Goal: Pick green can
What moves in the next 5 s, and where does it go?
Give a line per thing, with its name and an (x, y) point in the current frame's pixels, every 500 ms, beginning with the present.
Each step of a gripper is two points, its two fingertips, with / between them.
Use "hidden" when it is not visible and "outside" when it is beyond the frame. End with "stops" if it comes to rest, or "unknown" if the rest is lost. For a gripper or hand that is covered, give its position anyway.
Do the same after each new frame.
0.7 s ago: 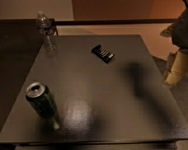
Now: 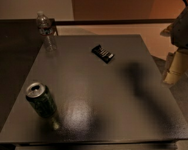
green soda can: (41, 100) (41, 100) (41, 100) (41, 100) (41, 100) (41, 100) (41, 100) (41, 100) (41, 99) (41, 96) (49, 80)
robot gripper: (165, 86)/(161, 34) (143, 89)/(142, 38) (122, 93)/(121, 43) (101, 96)/(100, 49) (79, 100)/(79, 54) (70, 107)/(65, 60) (61, 115)/(51, 66) (52, 119)/(40, 74) (45, 112)/(36, 81) (41, 103)/(37, 82) (48, 88)/(45, 66)

